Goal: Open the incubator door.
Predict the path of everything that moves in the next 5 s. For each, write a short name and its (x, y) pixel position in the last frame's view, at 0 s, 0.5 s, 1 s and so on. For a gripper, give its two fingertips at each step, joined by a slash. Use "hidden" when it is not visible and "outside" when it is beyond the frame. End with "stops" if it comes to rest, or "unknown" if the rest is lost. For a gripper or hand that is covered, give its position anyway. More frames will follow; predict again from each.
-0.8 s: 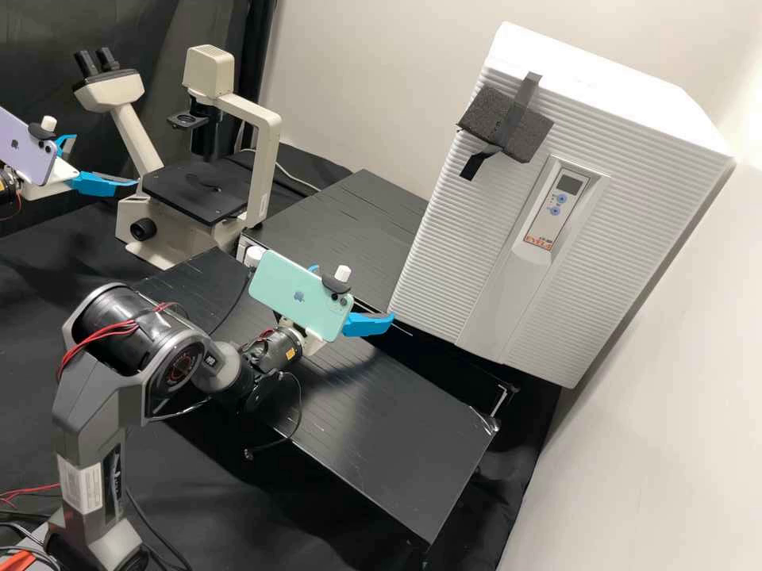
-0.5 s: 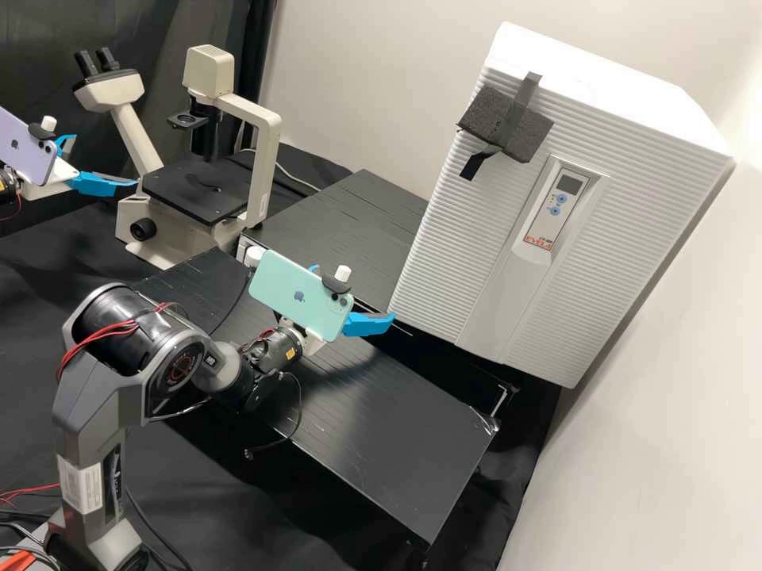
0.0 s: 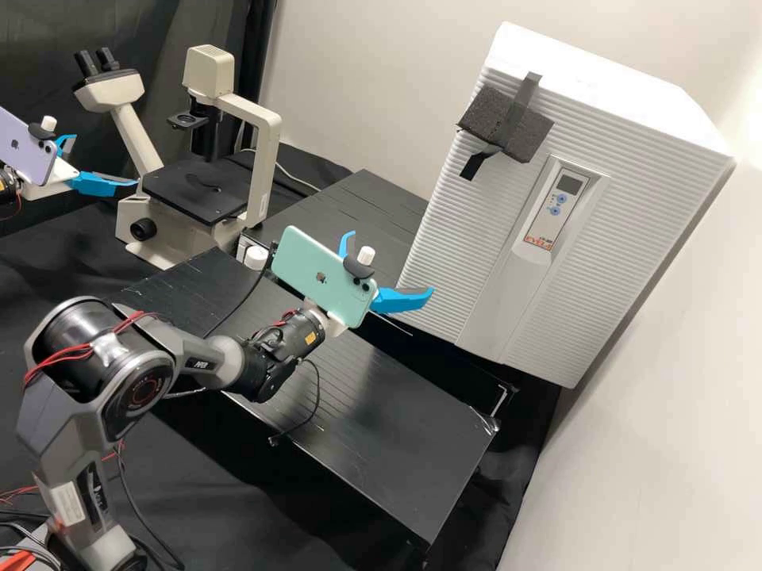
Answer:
white ribbed incubator door: (547, 224) (547, 224) (547, 224) (547, 224) (547, 224) (547, 224) (547, 224) (547, 224) (547, 226) (548, 236) (553, 246)
robot's right gripper: (426, 296)/(349, 240) (469, 269)/(400, 202) (475, 240)/(406, 177) (474, 244)/(419, 194) (472, 234)/(429, 194) (473, 242)/(431, 201) (471, 243)/(429, 203) (471, 244)/(428, 204) (474, 252)/(429, 212) (475, 273)/(427, 229) (475, 325)/(411, 243)

